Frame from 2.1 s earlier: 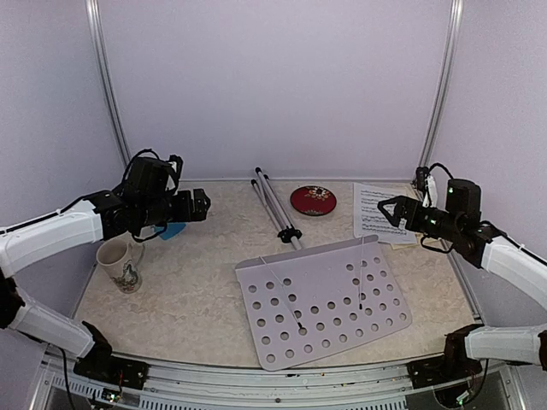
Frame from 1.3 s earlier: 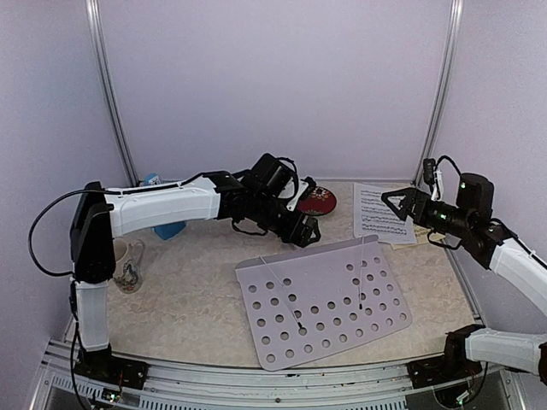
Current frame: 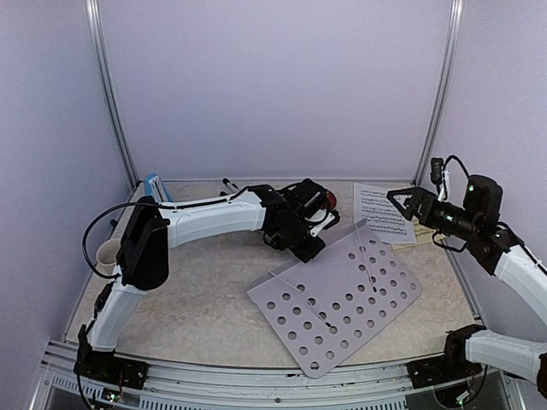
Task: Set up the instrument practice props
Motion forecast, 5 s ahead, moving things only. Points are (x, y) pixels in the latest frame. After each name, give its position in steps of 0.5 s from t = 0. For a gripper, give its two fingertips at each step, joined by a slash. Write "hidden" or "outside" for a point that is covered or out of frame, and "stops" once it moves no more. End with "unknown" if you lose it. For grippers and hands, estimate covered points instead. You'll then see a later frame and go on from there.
white perforated music stand: (325, 284) (326, 243) (327, 197) (328, 152) (317, 119) (313, 112) (309, 113) (305, 116) (301, 120) (297, 117) (293, 111)
robot's left gripper: (313, 255)/(313, 256) (300, 240)/(300, 240) (295, 191)/(295, 191) (298, 147)/(298, 147) (309, 121)/(309, 121) (317, 122)/(317, 122) (308, 118)/(308, 118) (306, 119)/(306, 119) (298, 119)/(298, 114) (235, 75)/(223, 56) (210, 127)/(211, 115)
robot's right gripper: (389, 194)/(406, 201) (429, 151)/(445, 158) (475, 161)/(495, 177) (431, 197)/(452, 204) (397, 185)/(414, 180) (352, 158)/(366, 141) (328, 165)/(342, 146) (314, 151)/(325, 139) (313, 146)/(318, 139) (309, 147)/(314, 141) (311, 139)/(316, 134)

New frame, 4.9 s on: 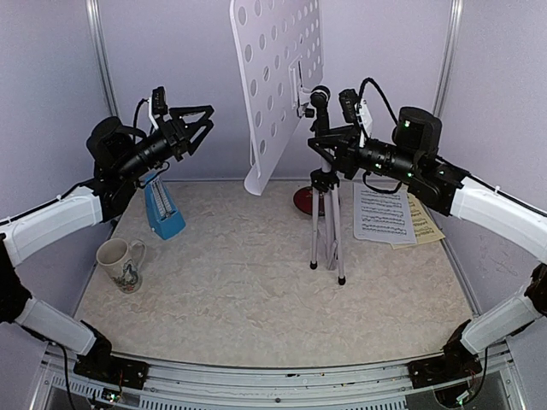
white perforated music stand: (292, 111) (302, 111) (310, 114) (318, 117) (326, 119) (337, 116) (332, 113) (316, 108) (300, 111) (287, 115) (277, 125)
robot's left gripper: (211, 123)/(211, 110) (248, 210)/(260, 217) (299, 255)/(308, 268) (322, 250)/(331, 263) (318, 251)/(321, 254) (299, 244)/(302, 248) (282, 238)/(284, 241) (272, 238)/(274, 241) (258, 246)/(260, 249) (249, 251)/(251, 255) (253, 259)/(255, 262)
robot's right gripper: (311, 139)/(316, 134) (317, 139)/(322, 135) (327, 137)/(331, 133) (333, 143)/(337, 139) (341, 142)/(345, 137) (346, 137)/(351, 134) (341, 134)/(346, 131) (326, 127)/(332, 124) (312, 134)/(317, 131) (299, 133)/(304, 130) (294, 143)/(298, 138)

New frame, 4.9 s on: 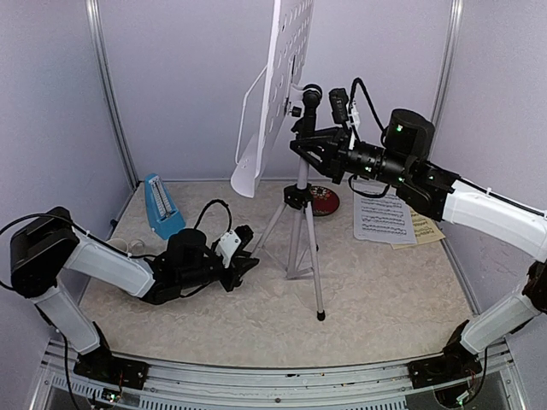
white perforated music stand: (282, 126) (263, 120) (259, 115) (258, 111) (277, 111) (296, 111) (322, 108) (329, 107) stops
robot's left gripper: (252, 259)/(255, 262) (253, 259)/(255, 262) (248, 254)/(251, 256) (254, 256)/(257, 258) (255, 263)/(258, 265) (256, 275)/(260, 277) (265, 285)/(273, 291) (236, 256)/(251, 271) (259, 211)/(270, 227) (291, 214)/(296, 227) (301, 210)/(304, 218)
robot's right gripper: (294, 143)/(298, 138) (293, 148)/(301, 138) (308, 190)/(321, 174) (299, 237)/(307, 230) (311, 243)/(313, 240) (318, 246)/(320, 243) (325, 242)/(326, 239) (329, 239)/(330, 236) stops

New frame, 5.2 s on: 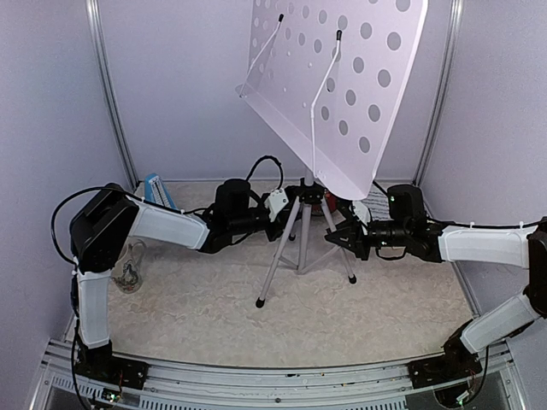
white perforated music stand: (327, 104) (322, 100) (291, 91) (280, 87) (284, 85) stops
robot's left gripper: (300, 211)/(301, 214) (285, 204)/(286, 207) (265, 195)/(267, 198) (259, 193)/(261, 196) (252, 190)/(254, 192) (244, 187)/(255, 199) (224, 195)/(240, 207) (251, 253)/(263, 263) (267, 263)/(271, 265) (261, 267)/(263, 269) (258, 269)/(261, 270)
robot's right gripper: (327, 237)/(328, 233) (325, 230)/(326, 227) (314, 210)/(315, 207) (310, 204)/(311, 201) (315, 196)/(322, 181) (311, 217)/(322, 194) (318, 224)/(328, 206) (313, 222)/(322, 206) (314, 217)/(317, 211) stops

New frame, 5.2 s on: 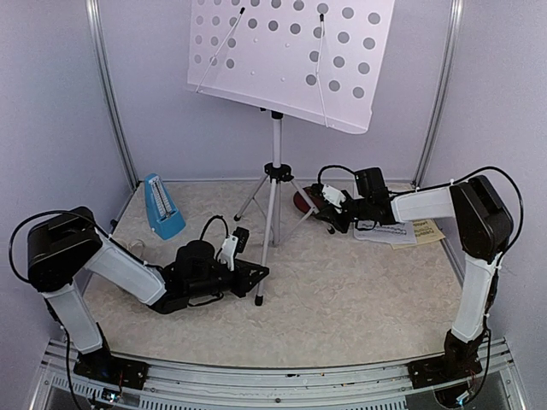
white perforated music stand: (287, 85) (293, 83) (303, 82) (308, 82) stops
robot's left gripper: (265, 271)/(267, 272) (291, 275)/(293, 276) (299, 274)/(301, 274) (305, 281)/(312, 283) (280, 275)/(304, 281) (271, 265)/(298, 272) (271, 259)/(300, 265) stops
robot's right gripper: (319, 215)/(320, 212) (331, 207)/(332, 204) (331, 205)/(334, 199) (331, 207)/(342, 190) (358, 192)/(378, 183) (415, 218)/(430, 227) (419, 232)/(428, 240) (415, 234)/(421, 242) (414, 231)/(419, 238) (414, 234)/(419, 240) (412, 235)/(415, 239)

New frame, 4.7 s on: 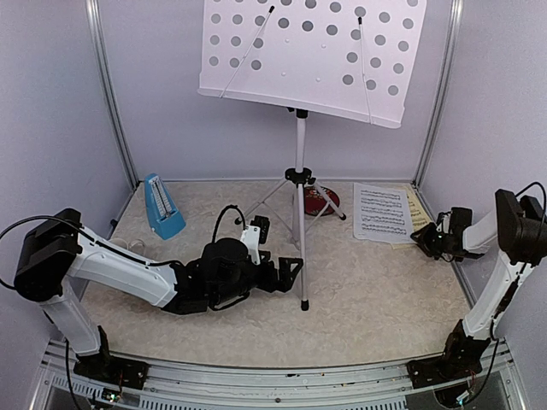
white sheet of music: (383, 214) (383, 214) (398, 217) (410, 221) (405, 228) (390, 236) (369, 231) (326, 219) (258, 203) (229, 212) (206, 222)
robot's left gripper: (271, 255)/(302, 263) (270, 254)/(301, 262) (279, 233)/(312, 250) (342, 228)/(371, 258) (372, 222)/(393, 251) (372, 216)/(385, 233) (376, 232)/(376, 232) (313, 208)/(313, 208) (210, 198)/(210, 198) (184, 192)/(184, 192) (176, 185)/(176, 185)
robot's right gripper: (413, 235)/(417, 241) (414, 235)/(414, 235) (430, 206)/(430, 206) (430, 194)/(430, 194) (431, 199)/(431, 199) (407, 207)/(407, 207) (389, 202)/(390, 204) (372, 167)/(386, 172) (361, 161)/(379, 151) (292, 223)/(311, 180) (253, 257)/(267, 206)

